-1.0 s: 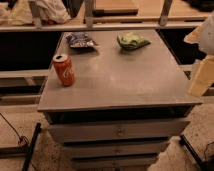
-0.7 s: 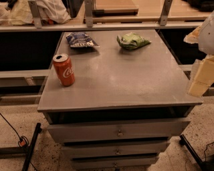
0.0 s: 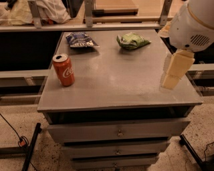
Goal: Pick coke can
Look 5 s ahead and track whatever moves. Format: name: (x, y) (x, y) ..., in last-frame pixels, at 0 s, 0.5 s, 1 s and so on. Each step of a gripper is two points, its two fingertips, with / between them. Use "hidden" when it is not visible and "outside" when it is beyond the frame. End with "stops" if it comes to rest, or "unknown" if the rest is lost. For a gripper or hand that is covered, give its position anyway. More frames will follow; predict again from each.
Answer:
robot gripper with yellow fingers: (165, 90)/(159, 35) (144, 84)/(139, 30) (132, 80)/(127, 28) (124, 74)/(124, 27) (109, 67)/(113, 24) (91, 71)/(94, 32) (78, 74)/(81, 35) (70, 76)/(73, 38) (66, 78)/(68, 40) (65, 79)/(66, 42) (63, 79)/(65, 43)

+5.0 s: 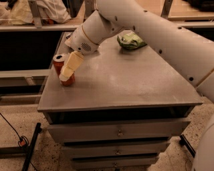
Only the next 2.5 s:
red coke can: (64, 70) (64, 70) (64, 70) (66, 67) (67, 64) (68, 61)
robot gripper with yellow fingers: (63, 79)/(65, 43) (60, 78)/(63, 47) (57, 72)/(59, 53) (59, 69)/(60, 51) (61, 65)/(62, 48) (62, 63)/(63, 46)

